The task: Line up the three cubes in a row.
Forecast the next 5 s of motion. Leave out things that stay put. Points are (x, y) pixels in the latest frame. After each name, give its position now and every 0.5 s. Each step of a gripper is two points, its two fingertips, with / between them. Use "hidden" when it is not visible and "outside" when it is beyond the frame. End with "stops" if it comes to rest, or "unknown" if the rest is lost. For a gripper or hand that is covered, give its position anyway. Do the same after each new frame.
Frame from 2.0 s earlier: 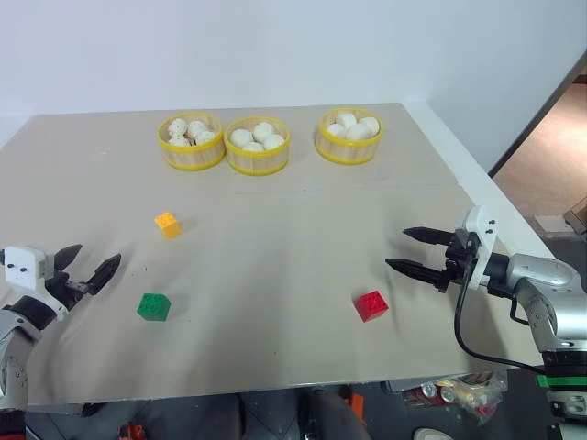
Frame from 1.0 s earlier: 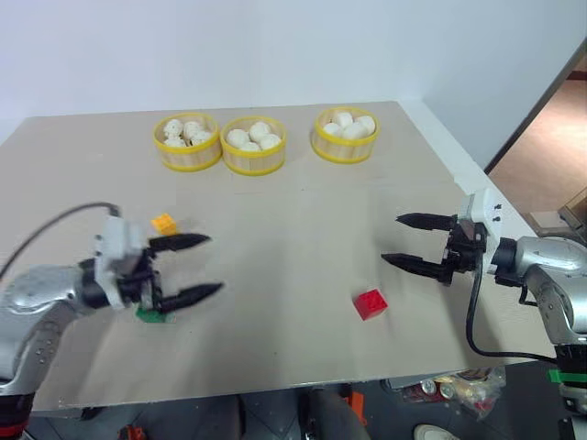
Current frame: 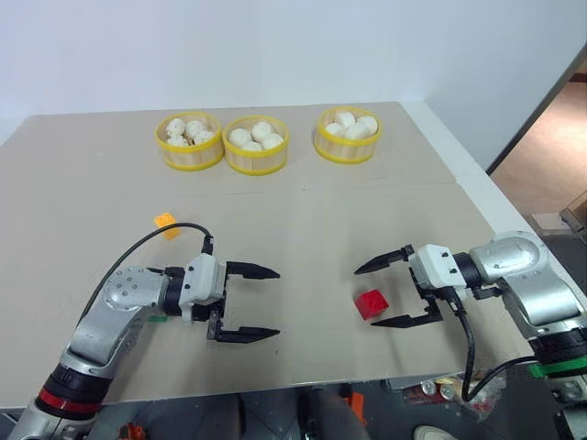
red cube: (371, 305) (371, 305) (370, 300) (326, 266) stops
green cube: (154, 307) hidden hidden hidden hidden (154, 307) (154, 307) (157, 306) (171, 301) (186, 296) (222, 279)
left gripper: (281, 276)/(281, 332) (276, 278)/(283, 331) (269, 283)/(275, 336) (259, 274)/(267, 324) (260, 261)/(270, 310) (248, 255)/(263, 300) (174, 256)/(209, 281) (127, 266)/(173, 278) (152, 274)/(187, 286) (177, 281)/(202, 295) (221, 270)/(233, 289)
right gripper: (354, 272)/(371, 324) (349, 281)/(367, 327) (353, 291)/(363, 313) (313, 255)/(314, 275) (314, 253)/(315, 276) (311, 244)/(312, 281) (298, 242)/(301, 289) (292, 240)/(295, 293) (293, 239)/(296, 292) (294, 237)/(297, 290) (297, 236)/(300, 287)

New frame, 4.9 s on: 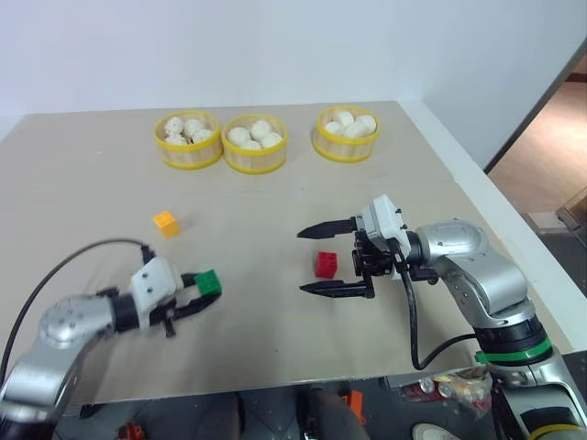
green cube: (208, 283) (275, 261) (289, 269) (287, 267) stops
yellow cube: (167, 225) (163, 225) (163, 225) (163, 225) (163, 225) (163, 225) (163, 225) (161, 225) (190, 259) (219, 274) (233, 274)
left gripper: (207, 275)/(221, 293) (277, 251)/(283, 272) (291, 259)/(295, 280) (289, 258)/(294, 280) (232, 231)/(246, 253) (176, 204)/(198, 225) (160, 202)/(182, 225) (175, 219)/(186, 229) (210, 254)/(215, 270) (239, 270)/(243, 287) (252, 271)/(256, 287)
right gripper: (296, 236)/(299, 287) (302, 236)/(305, 287) (310, 239)/(309, 288) (316, 226)/(312, 272) (316, 224)/(311, 270) (316, 221)/(311, 267) (316, 222)/(310, 267) (320, 224)/(316, 269) (320, 228)/(316, 272) stops

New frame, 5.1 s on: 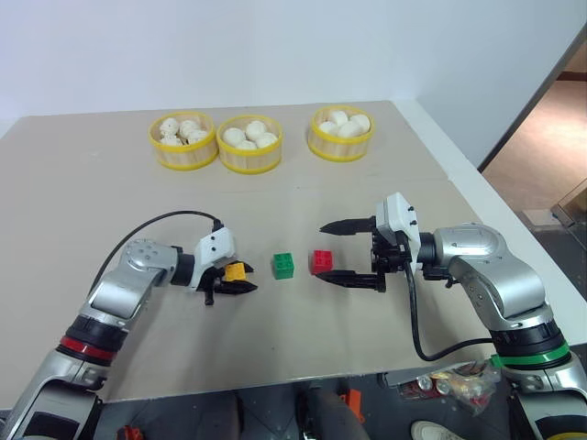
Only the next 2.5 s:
left gripper: (254, 270)/(258, 287) (256, 270)/(259, 286) (245, 259)/(252, 277) (235, 230)/(249, 252) (224, 201)/(246, 227) (210, 186)/(238, 210)
right gripper: (319, 229)/(315, 275) (320, 231)/(315, 276) (322, 229)/(317, 274) (327, 220)/(319, 263) (332, 212)/(322, 253) (337, 207)/(324, 247)

